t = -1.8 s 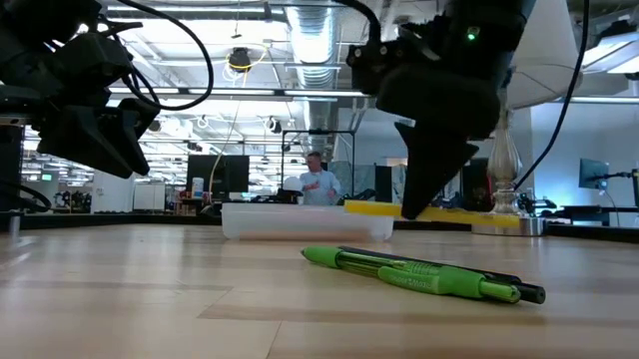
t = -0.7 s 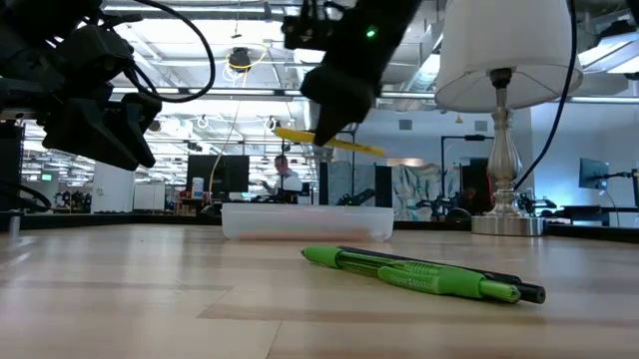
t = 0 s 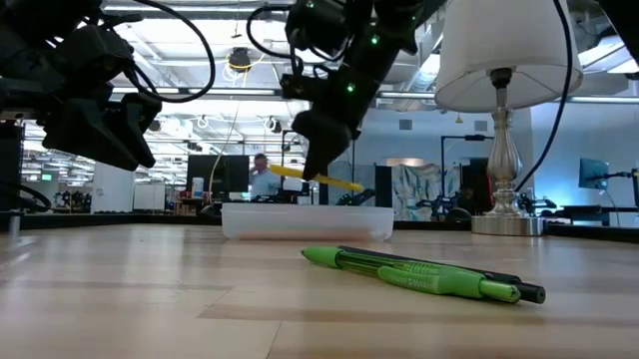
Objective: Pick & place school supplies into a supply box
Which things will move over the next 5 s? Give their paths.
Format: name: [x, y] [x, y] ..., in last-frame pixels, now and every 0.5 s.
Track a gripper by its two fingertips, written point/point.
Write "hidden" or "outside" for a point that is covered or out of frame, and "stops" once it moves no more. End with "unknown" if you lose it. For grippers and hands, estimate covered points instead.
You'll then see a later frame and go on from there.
robot's left gripper: [153, 162]/[138, 165] [153, 162]/[138, 165] [151, 158]/[134, 160] [175, 141]/[155, 143] [202, 133]/[183, 136] [258, 160]/[230, 168] [337, 227]/[306, 236] [352, 240]/[324, 249] [353, 238]/[325, 247] [333, 257]/[312, 264] [302, 287]/[293, 290]
robot's right gripper: [305, 177]/[306, 176] [306, 183]/[309, 181] [315, 191]/[322, 185] [340, 176]/[343, 168] [377, 125]/[380, 126] [429, 100]/[426, 105] [437, 110]/[433, 115] stops

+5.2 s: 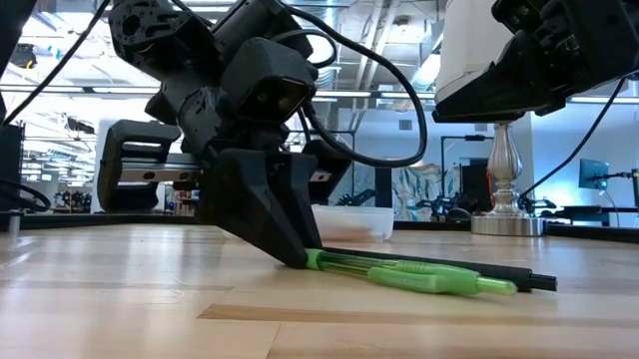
green mechanical pencil: [405, 273] [301, 258] [284, 253] [237, 214] [271, 158] [300, 152] [311, 201] [312, 231] stops
robot's left gripper: [293, 293]/[284, 295] [224, 275]/[217, 276] [205, 277]/[198, 279] [178, 231]/[172, 233] [229, 158]/[226, 161] [281, 161]/[280, 163] [283, 167]/[279, 173] [272, 172]/[263, 182] [239, 136]/[220, 140] [177, 99]/[165, 100] [157, 72]/[144, 69]
robot's right gripper: [437, 109]/[434, 115] [437, 110]/[434, 116] [438, 111]/[434, 117] [438, 111]/[434, 117] [437, 111]/[434, 117] [437, 111]/[434, 117] [437, 111]/[434, 117] [433, 110]/[430, 121] [401, 58]/[396, 72] [345, 118]/[350, 128] [369, 190]/[377, 201]

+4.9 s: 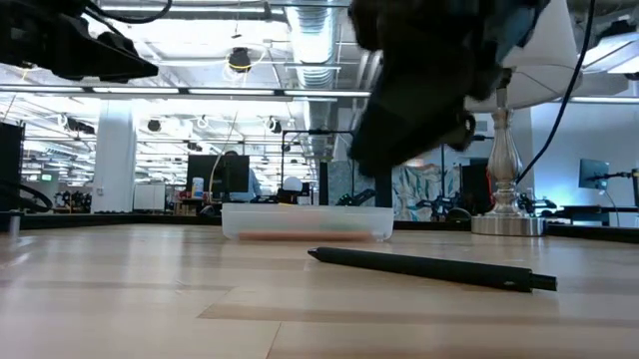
black pen: [432, 269] [432, 269] [444, 266] [461, 259] [471, 253] [445, 250] [381, 210] [336, 180] [324, 180] hidden hidden
robot's right gripper: [357, 154]/[365, 169] [374, 198]/[382, 208] [394, 255]/[399, 258] [443, 290]/[449, 284] [475, 276]/[475, 275] [451, 265]/[450, 264] [385, 213]/[385, 213] [340, 178]/[340, 177] [327, 182]/[327, 179] [314, 185]/[315, 182] [284, 187]/[287, 184]

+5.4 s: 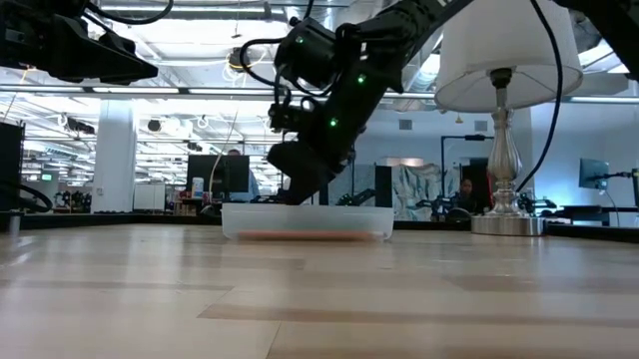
green mechanical pencil: [312, 231] [312, 231] [312, 231] [320, 234] [329, 236] [347, 241] [366, 245] stops
translucent supply box with gray lid: [308, 221] [308, 221] [308, 221] [316, 223] [324, 225] [341, 227] [360, 230] stops
robot's left gripper: [157, 71]/[142, 68] [157, 71]/[142, 68] [156, 71]/[142, 68] [157, 72]/[142, 68] [157, 72]/[142, 69] [157, 72]/[142, 68] [157, 72]/[143, 69] [184, 114]/[178, 116] [206, 155]/[205, 161] [225, 182]/[225, 189] [248, 207]/[246, 215]
robot's right gripper: [290, 205]/[293, 204] [286, 207]/[293, 207] [284, 215]/[298, 214] [298, 224]/[312, 221] [305, 212]/[317, 210] [350, 217]/[359, 214] [384, 212]/[388, 210] [439, 168]/[443, 165] [474, 162]/[479, 158] [503, 219]/[508, 210] [514, 268]/[519, 254]

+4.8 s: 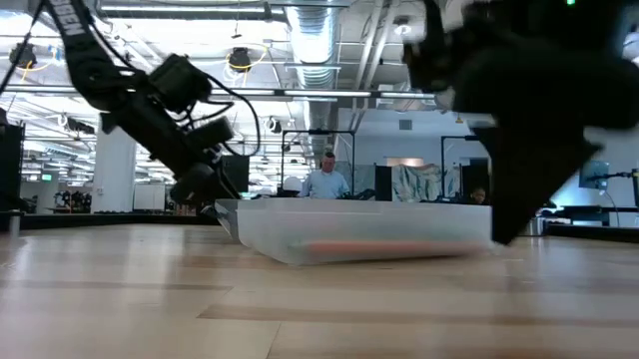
green mechanical pencil: [366, 245] [366, 245] [361, 245] [355, 245] [350, 245] [341, 245] [324, 244] [306, 243] [292, 242] stops
translucent supply box with gray lid: [360, 230] [360, 230] [352, 229] [344, 227] [335, 218] [322, 198] [309, 185] [299, 183] [291, 187] [294, 212] [289, 213]
robot's left gripper: [239, 199]/[239, 206] [266, 213]/[262, 220] [275, 213]/[267, 220] [271, 216]/[261, 222] [277, 204]/[267, 209] [280, 161]/[268, 164] [285, 139]/[268, 142] [288, 109]/[267, 112] [289, 110]/[267, 113] [280, 159]/[263, 164] [245, 205]/[231, 209]
robot's right gripper: [495, 232]/[501, 222] [495, 274]/[502, 260] [459, 275]/[466, 261] [445, 270]/[452, 256] [445, 269]/[451, 257] [441, 267]/[447, 254] [427, 262]/[434, 250] [415, 253]/[422, 241] [405, 243]/[412, 230] [411, 190]/[417, 178] [348, 169]/[356, 158]

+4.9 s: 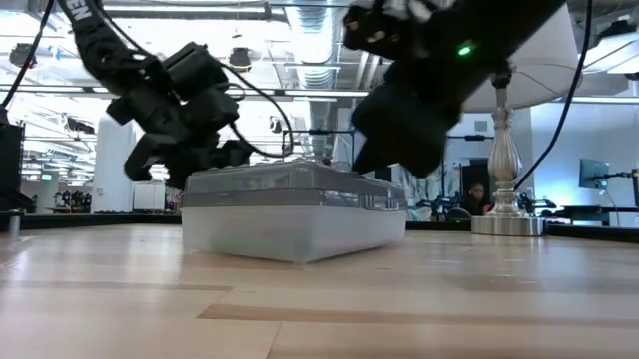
green mechanical pencil: [292, 242] [267, 240] [264, 241] [263, 242] [268, 242] [273, 242] stops
translucent supply box with gray lid: [294, 212] [270, 213] [270, 213] [270, 212] [274, 213] [278, 213] stops
robot's left gripper: [251, 200]/[237, 204] [232, 209]/[215, 210] [223, 194]/[198, 194] [221, 190]/[194, 191] [240, 190]/[221, 194] [230, 188]/[207, 190] [229, 181]/[204, 183] [233, 172]/[207, 174] [268, 72]/[263, 74] [235, 43]/[234, 40] [217, 101]/[214, 97]
robot's right gripper: [362, 168]/[370, 157] [315, 187]/[323, 179] [314, 196]/[320, 186] [304, 195]/[309, 185] [319, 129]/[323, 123] [353, 138]/[356, 132] [354, 132]/[357, 125] [353, 131]/[357, 125] [356, 24]/[355, 26] outside outside

